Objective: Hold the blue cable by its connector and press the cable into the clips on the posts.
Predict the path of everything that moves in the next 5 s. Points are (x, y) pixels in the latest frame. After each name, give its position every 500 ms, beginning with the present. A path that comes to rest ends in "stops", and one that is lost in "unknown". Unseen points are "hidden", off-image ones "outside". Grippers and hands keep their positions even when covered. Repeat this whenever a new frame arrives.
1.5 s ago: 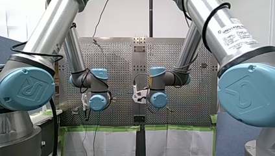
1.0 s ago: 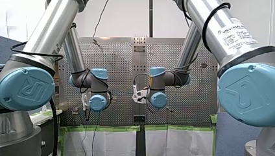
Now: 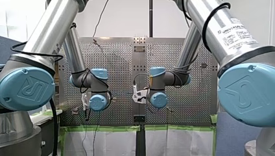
blue cable: (102, 115) (102, 117) (102, 119) (102, 120) (102, 114) (99, 109) (97, 105) (94, 101) (92, 97) (90, 95) (88, 93)
robot's left gripper: (108, 95) (108, 95) (107, 99) (107, 102) (108, 94) (104, 83) (105, 72) (101, 64) (96, 53) (93, 49) (88, 47)
robot's right gripper: (146, 93) (145, 104) (145, 105) (145, 105) (140, 97) (147, 80) (155, 66) (147, 49) (139, 48) (134, 50) (132, 44)

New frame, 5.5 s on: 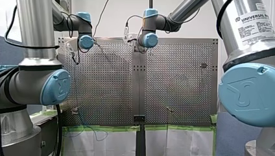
blue cable: (86, 91) (81, 88) (80, 89) (83, 90) (83, 90) (84, 90) (85, 90) (85, 90) (85, 91) (86, 91) (92, 92)
robot's left gripper: (84, 41) (78, 40) (80, 42) (81, 44) (84, 45) (86, 43) (86, 44) (87, 46) (87, 47) (88, 49) (89, 53)
robot's right gripper: (132, 40) (132, 40) (131, 42) (131, 43) (133, 43) (135, 46) (137, 45) (136, 45) (136, 47) stops

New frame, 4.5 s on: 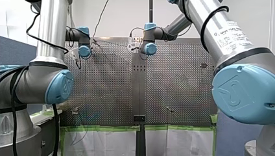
blue cable: (86, 91) (92, 92) stops
robot's left gripper: (88, 49) (89, 53) (89, 50) (89, 50) (91, 46) (90, 39) (89, 39) (90, 44) (91, 39) stops

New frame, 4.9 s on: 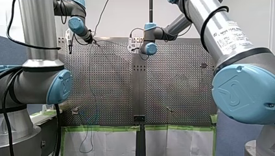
robot's left gripper: (90, 39) (94, 39) (98, 38) (100, 39) (103, 38) (106, 41) (107, 42) (107, 42) (109, 42) (112, 49) (117, 61)
robot's right gripper: (136, 49) (136, 49) (137, 48) (138, 50) (138, 50) (138, 50) (139, 50) (138, 50) (137, 50) (138, 53) (143, 64)

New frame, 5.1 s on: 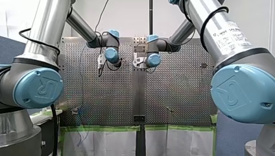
blue cable: (89, 90) (89, 87) (89, 86) (90, 87) (92, 87) (94, 87) (97, 87) (101, 87) (104, 87) (106, 88) (108, 88)
robot's left gripper: (119, 64) (126, 76) (130, 78) (134, 88) (136, 101) (139, 109) (141, 108) (149, 116) (155, 112) (161, 114) (161, 112)
robot's right gripper: (144, 65) (147, 74) (152, 82) (158, 97) (164, 115) (172, 120) (178, 117) (184, 116) (189, 114) (190, 117) (193, 115)

